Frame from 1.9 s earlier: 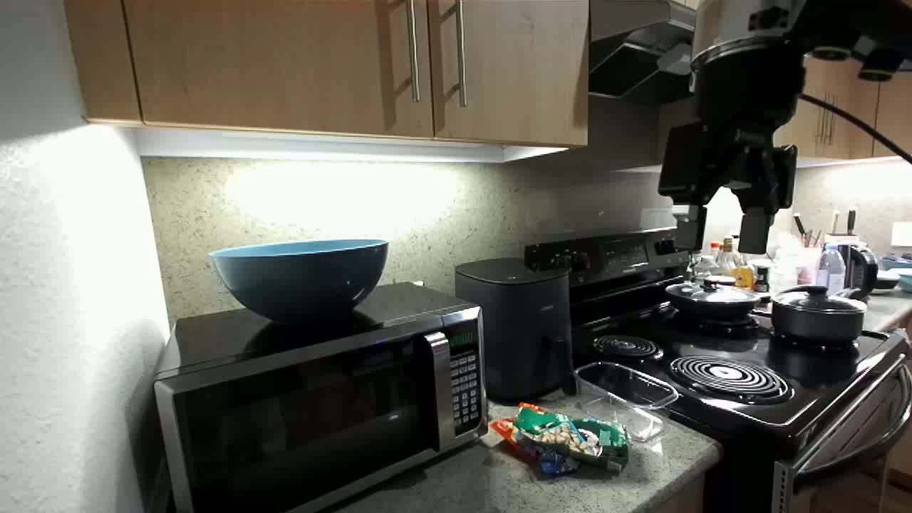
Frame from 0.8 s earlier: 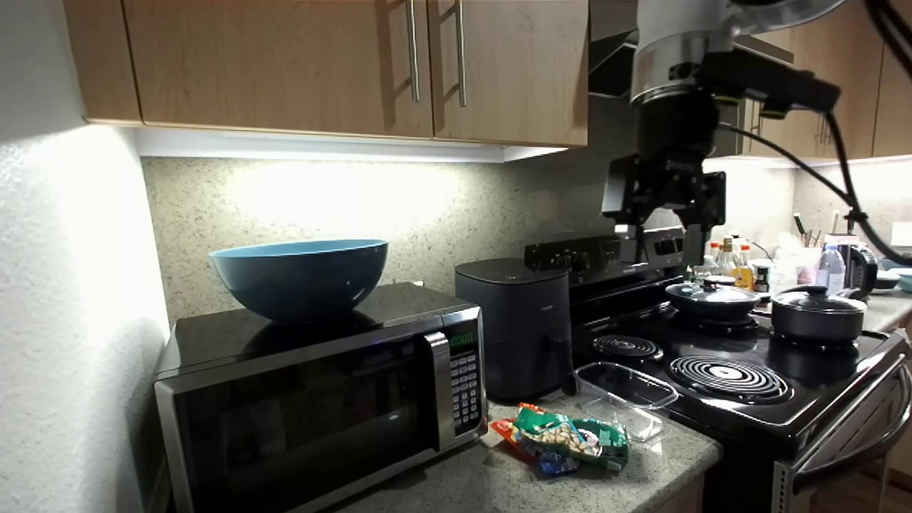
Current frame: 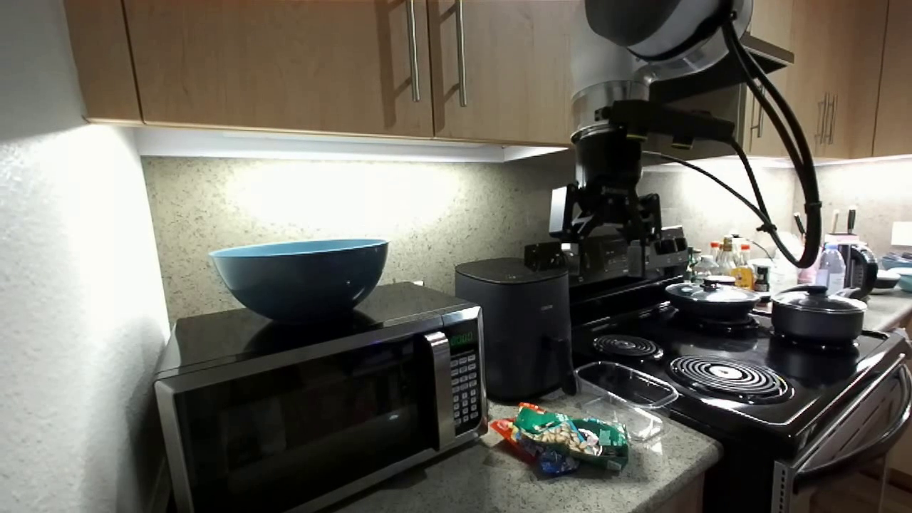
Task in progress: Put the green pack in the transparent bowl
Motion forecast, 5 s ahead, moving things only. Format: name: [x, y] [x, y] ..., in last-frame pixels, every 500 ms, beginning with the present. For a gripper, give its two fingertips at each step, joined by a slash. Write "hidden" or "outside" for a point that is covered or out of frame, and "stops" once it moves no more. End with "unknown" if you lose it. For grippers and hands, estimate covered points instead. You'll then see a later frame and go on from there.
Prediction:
gripper: [635, 275]/[579, 275] [648, 315]/[594, 318] [649, 326]/[596, 330] [655, 350]/[604, 359] [665, 376]/[620, 392] [647, 383]/[606, 401] [622, 394]/[589, 418] [606, 395]/[574, 418] [634, 411]/[604, 432] [640, 422]/[624, 433] [635, 410]/[608, 431]

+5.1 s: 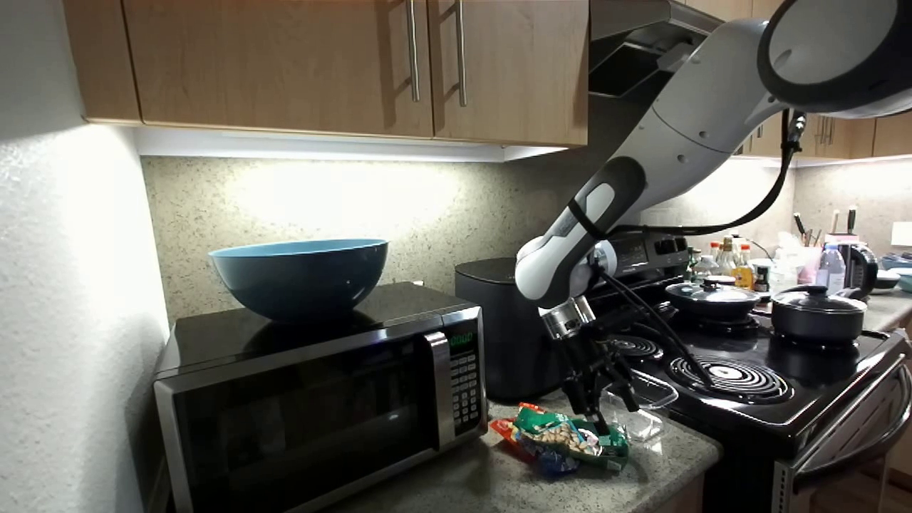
green snack pack: [571, 437] [572, 437] [574, 437] [574, 436] [571, 436] [571, 437] [571, 439] [572, 440] [567, 433] [556, 400] [562, 365]
gripper: [634, 411]/[606, 433] [630, 427]/[610, 444] [627, 433]/[621, 438] [625, 431]/[622, 433] [604, 401]/[598, 406] [613, 413]/[594, 427] [613, 419]/[592, 438] [613, 425]/[604, 435] [609, 429]/[607, 432] [590, 396]/[587, 397] [602, 363]/[597, 364]

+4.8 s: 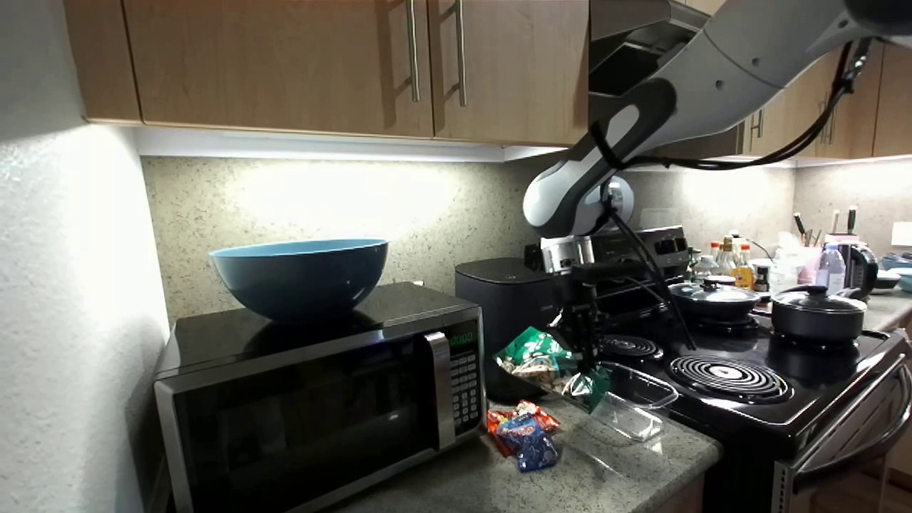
green snack pack: [551, 368] [579, 361] [606, 355] [624, 350] [625, 347] [625, 344] [623, 342] [617, 346] [616, 361] [618, 371] [618, 372]
gripper: [590, 371]/[585, 373] [634, 358]/[628, 359] [653, 360]/[645, 360] [652, 359]/[645, 359] [643, 363]/[637, 362] [645, 354]/[639, 354] [645, 355]/[638, 354] [630, 353]/[624, 352] [623, 362]/[616, 362] [629, 355]/[601, 352] [631, 337]/[585, 332]

